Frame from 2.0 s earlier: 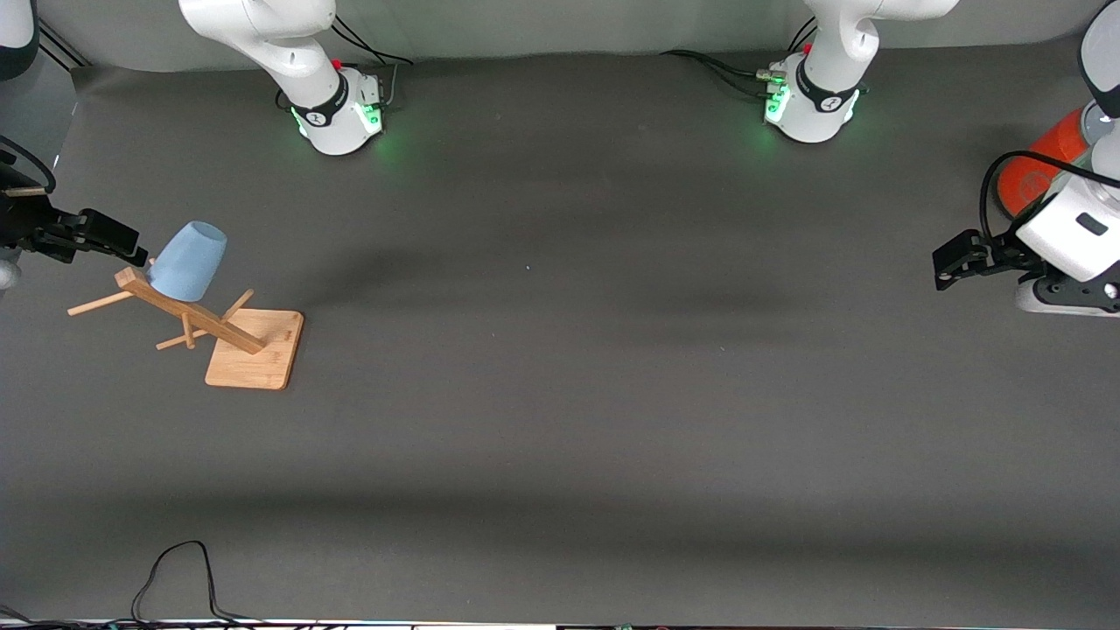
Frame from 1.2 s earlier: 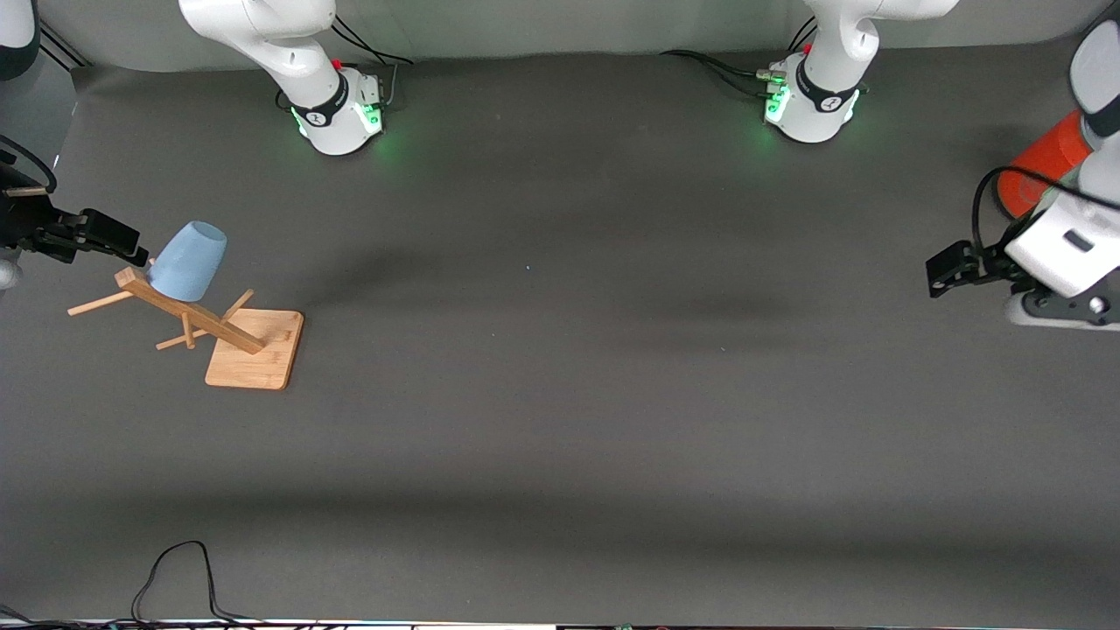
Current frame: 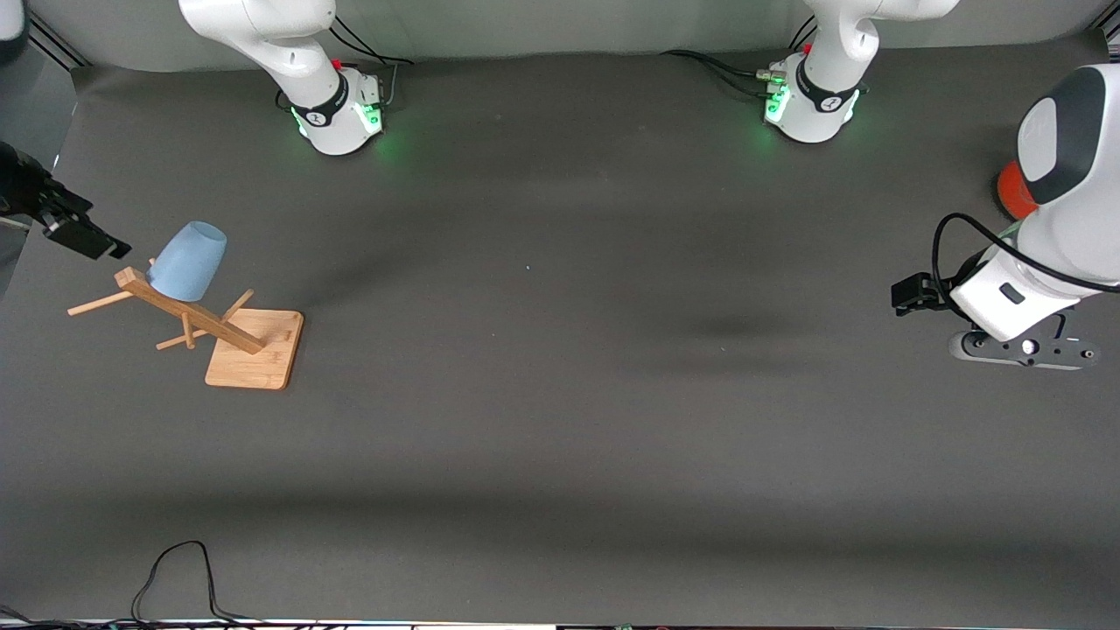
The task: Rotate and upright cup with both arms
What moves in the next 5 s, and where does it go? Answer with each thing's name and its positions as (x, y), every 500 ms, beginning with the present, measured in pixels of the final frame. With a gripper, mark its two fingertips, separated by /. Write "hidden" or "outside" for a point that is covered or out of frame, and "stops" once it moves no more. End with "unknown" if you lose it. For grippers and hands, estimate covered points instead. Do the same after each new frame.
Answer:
light blue cup: (187, 261) (187, 261) (187, 261) (191, 263) (190, 253) (184, 224) (267, 196) (410, 216) (525, 252) (579, 277) (596, 290)
robot's right gripper: (90, 213)/(125, 253) (147, 234)/(174, 271) (169, 249)/(195, 285) (181, 260)/(203, 291) (180, 255)/(202, 286) (167, 220)/(190, 252) (246, 192)/(266, 229) (399, 196)/(411, 240) (528, 240)/(531, 283) (571, 264)/(570, 302) (586, 275)/(584, 311)

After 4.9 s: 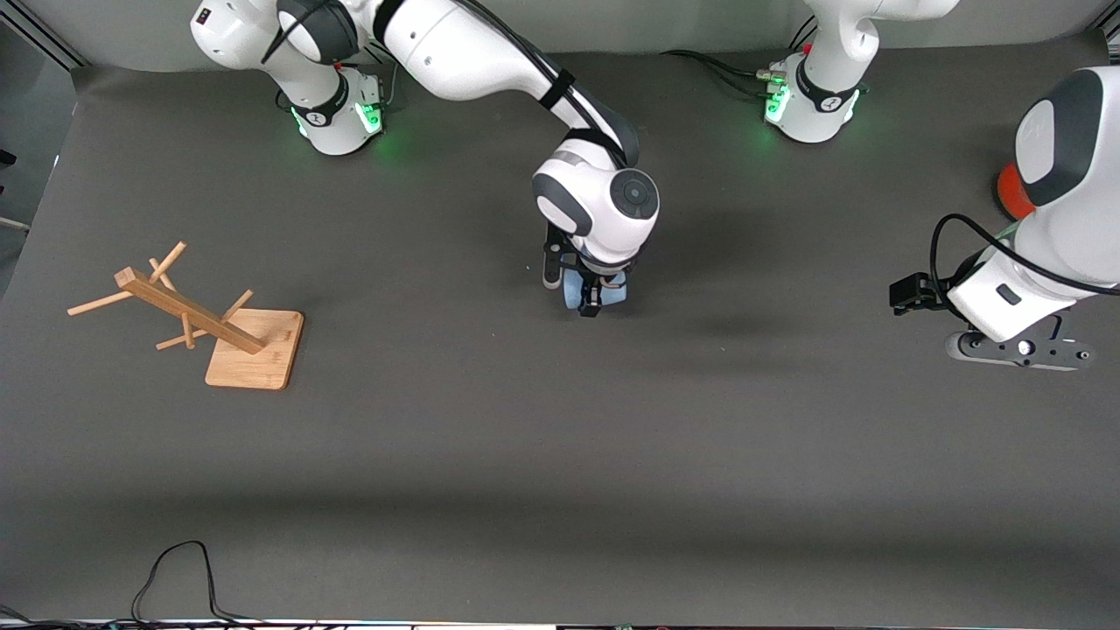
light blue cup: (595, 289) (597, 294) (600, 300) (602, 307) (602, 320) stops
robot's left gripper: (898, 309)/(968, 316) (898, 309)/(968, 316) (898, 309)/(968, 316) (887, 308)/(957, 316) (836, 300)/(905, 311) (724, 289)/(793, 294) (610, 326)/(670, 329) (540, 338)/(590, 345) (553, 336)/(594, 353) (572, 337)/(606, 361) (590, 348)/(613, 368)
robot's right gripper: (584, 273)/(582, 309) (590, 277)/(587, 313) (592, 279)/(589, 320) (588, 258)/(585, 303) (520, 230)/(527, 284) (381, 230)/(410, 286) (208, 241)/(254, 286) (119, 253)/(177, 271) (70, 284)/(138, 285) stops

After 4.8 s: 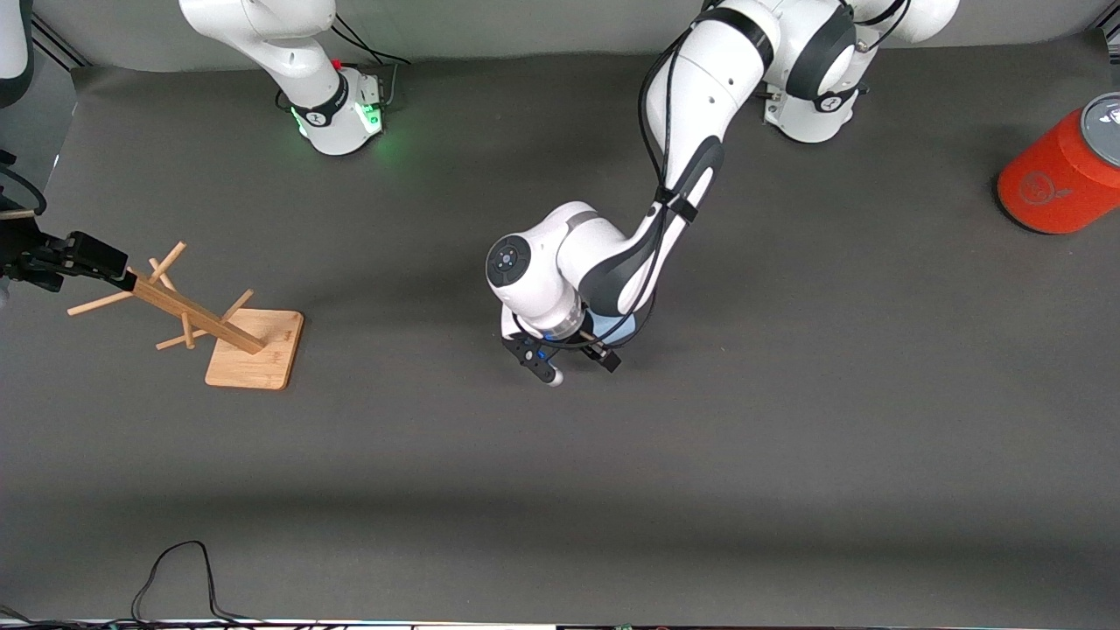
robot's left gripper: (579, 339)/(609, 364) (601, 357)/(610, 366) (609, 360)/(610, 360) (613, 366)/(635, 383) (602, 366)/(647, 389) (605, 385)/(655, 388) (642, 396)/(688, 384) (628, 367)/(672, 352) (604, 351)/(647, 336) (601, 335)/(623, 328) (602, 322)/(606, 321)
robot's right gripper: (63, 285)/(131, 285) (66, 285)/(134, 285) (72, 285)/(139, 284) (76, 285)/(142, 283) (77, 285)/(143, 283) (92, 288)/(158, 284) (95, 290)/(161, 286) (99, 291)/(164, 287) stops

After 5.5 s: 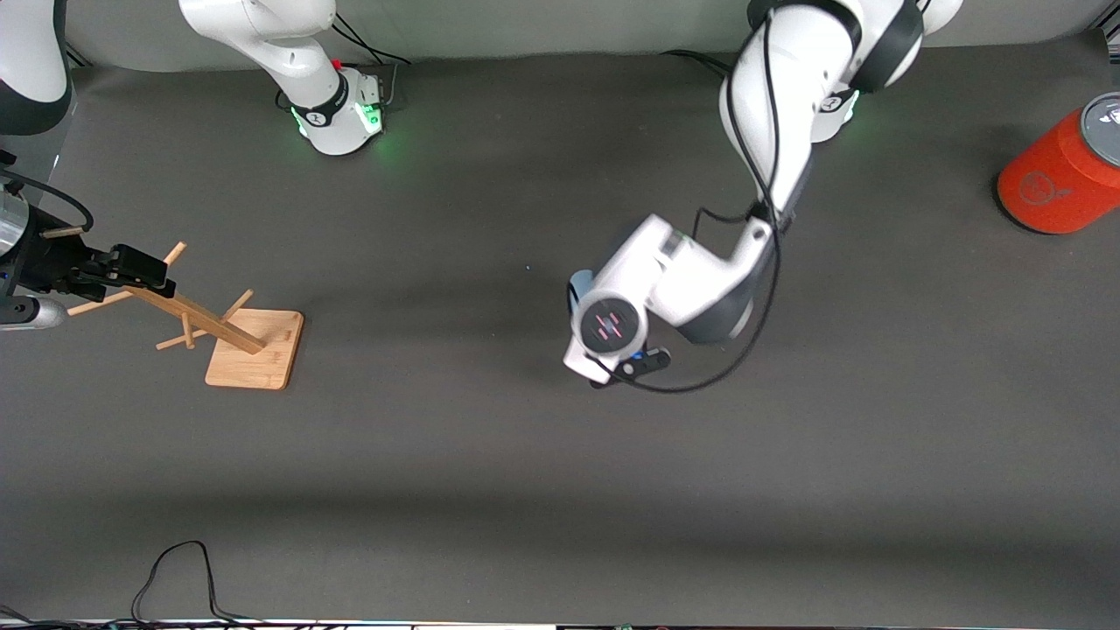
light blue cup: (588, 301) hidden (568, 362) (564, 355) (560, 349) (565, 341) stops
robot's left gripper: (609, 311)/(613, 310) (586, 342)/(590, 340) (587, 359)/(591, 357) (584, 353)/(588, 351) (578, 349)/(584, 346) (559, 350)/(597, 334) (554, 334)/(604, 317) (621, 336)/(681, 322) (730, 312)/(800, 302) (883, 287)/(960, 286) (1024, 274)/(1101, 268)

